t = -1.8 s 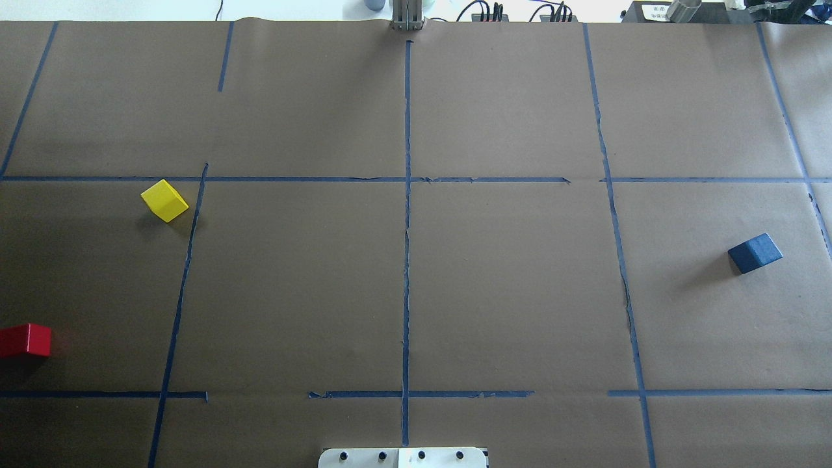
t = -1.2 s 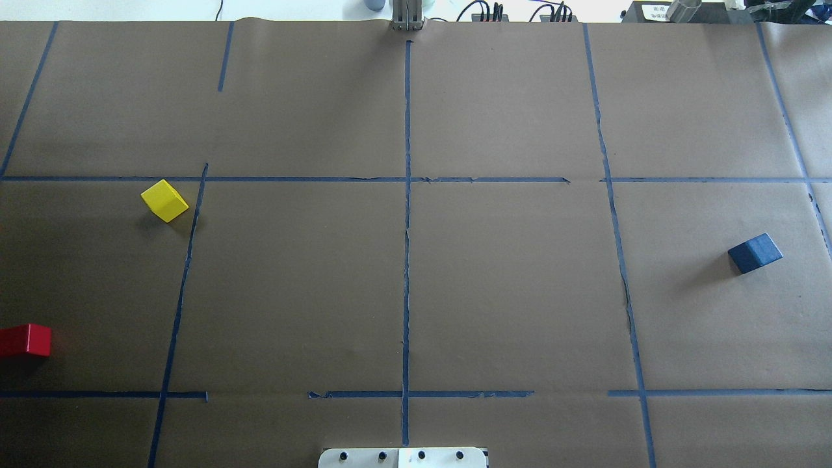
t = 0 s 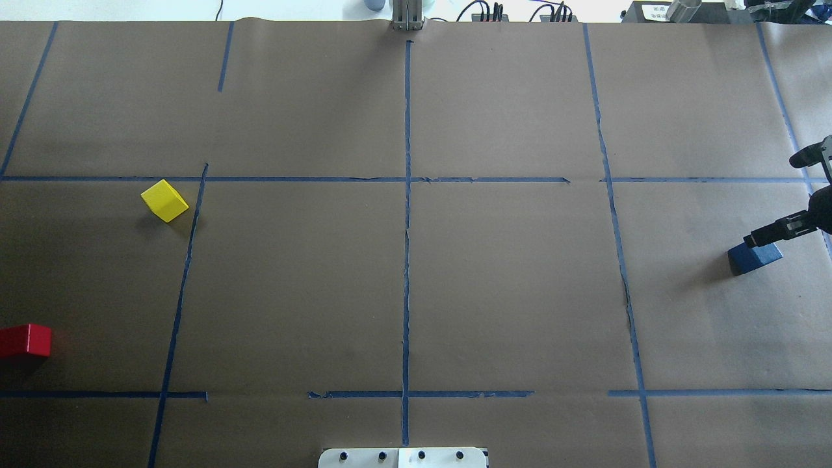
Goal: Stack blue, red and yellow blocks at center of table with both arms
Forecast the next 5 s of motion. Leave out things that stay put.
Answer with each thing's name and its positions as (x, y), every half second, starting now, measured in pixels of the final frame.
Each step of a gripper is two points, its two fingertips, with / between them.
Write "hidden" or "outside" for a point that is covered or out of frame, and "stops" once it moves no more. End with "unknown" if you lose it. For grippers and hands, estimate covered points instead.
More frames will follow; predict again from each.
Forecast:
blue block: (755, 254) (755, 254) (681, 239) (607, 224) (533, 209) (406, 231) (394, 243) (401, 247) stops
robot's right gripper: (745, 244)/(784, 231) (739, 263)/(778, 249) (735, 264)/(766, 253) (678, 225)/(702, 222) (517, 211)/(544, 213) (398, 230)/(427, 234) (381, 245)/(409, 248) (389, 251)/(417, 253) (379, 239)/(423, 242) (407, 185)/(460, 189) (583, 142)/(635, 135)

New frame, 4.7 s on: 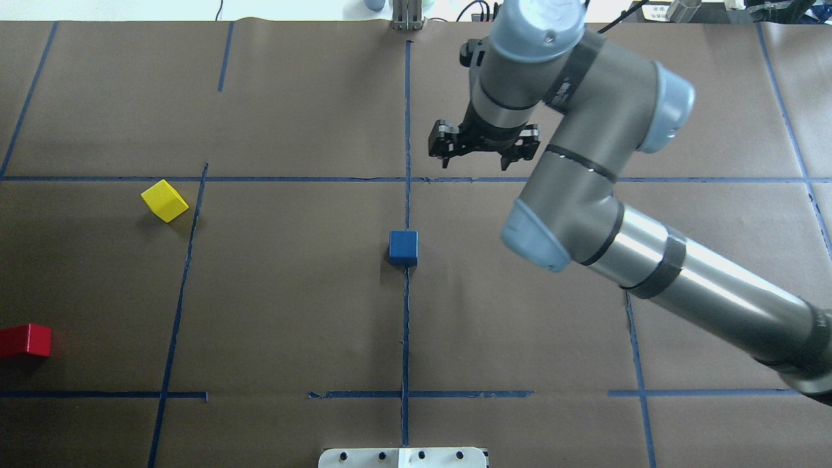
red block: (25, 342) (25, 342) (25, 342) (25, 342) (25, 342) (25, 342) (25, 342) (25, 342) (29, 342) (81, 326) (196, 289)
robot's left gripper: outside outside outside outside outside outside outside/(34, 316) outside/(49, 334) (13, 343)/(44, 340) (62, 326)/(92, 325) (186, 286)/(215, 286)
robot's right gripper: (450, 165)/(503, 167) (662, 146)/(711, 134) outside outside outside stops

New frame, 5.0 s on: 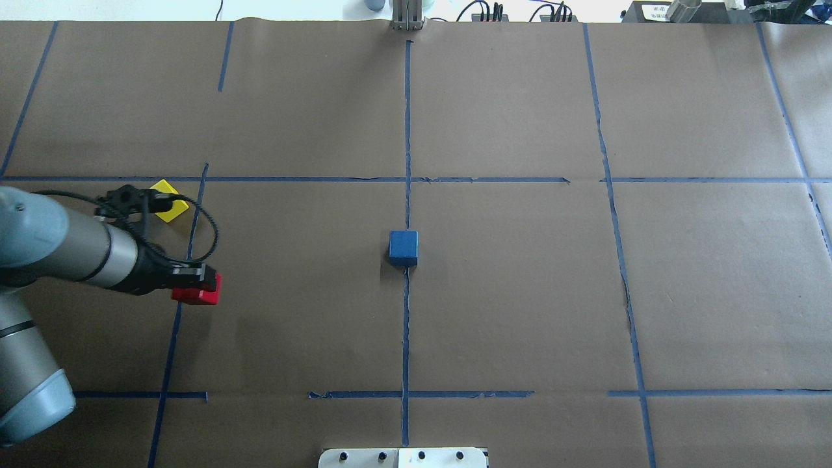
red block: (196, 289) (298, 252) (399, 216) (400, 227) (400, 237) stops
robot's left gripper: (186, 286)/(215, 286) (327, 236)/(358, 238) (387, 213)/(418, 216) (391, 236)/(421, 238) (388, 244)/(418, 245) (388, 244)/(418, 246) (383, 236)/(432, 238) (338, 194)/(390, 198) (219, 156)/(262, 177) (148, 165)/(176, 195) (145, 173)/(170, 204)

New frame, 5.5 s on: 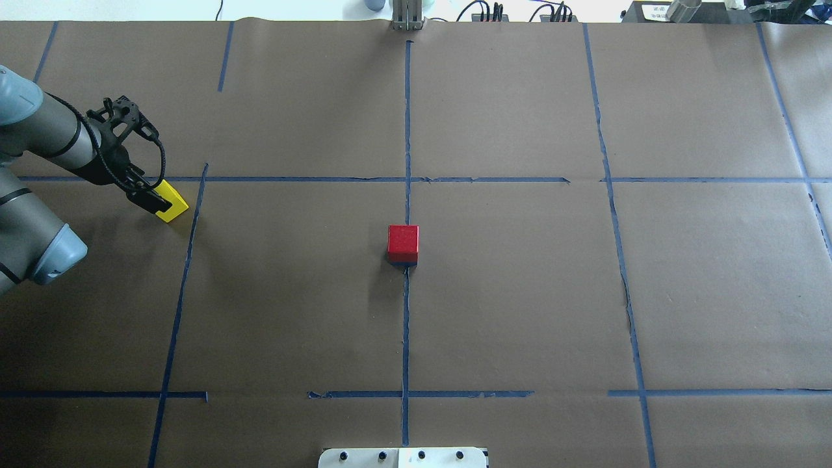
yellow block: (164, 200) (181, 193) (198, 186) (214, 179) (282, 197) (340, 211) (378, 221) (403, 228) stops
robot's left gripper: (144, 179)/(169, 209) (154, 193)/(177, 220) (173, 192)/(190, 207) (204, 180)/(231, 184) (269, 194)/(301, 193) (336, 223)/(368, 222) (383, 231)/(415, 230) (388, 231)/(419, 230) stops

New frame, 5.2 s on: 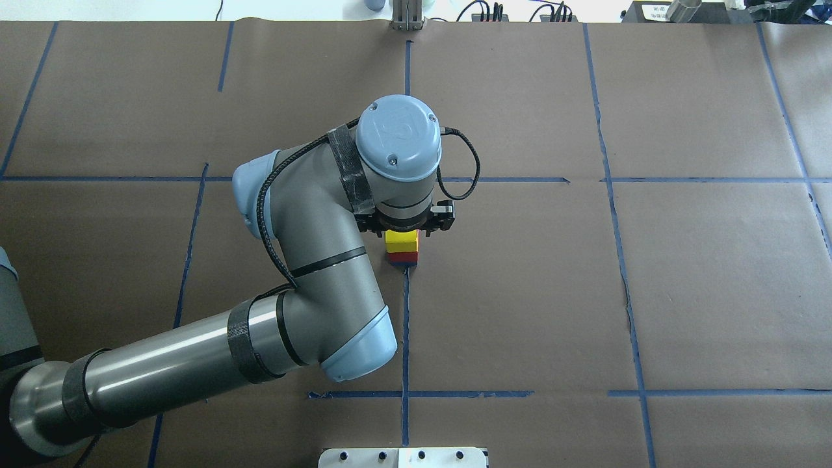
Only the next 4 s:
robot's left gripper: (384, 232)/(425, 232) (352, 211)/(408, 214) (191, 167)/(244, 181) outside/(3, 160) outside outside stops

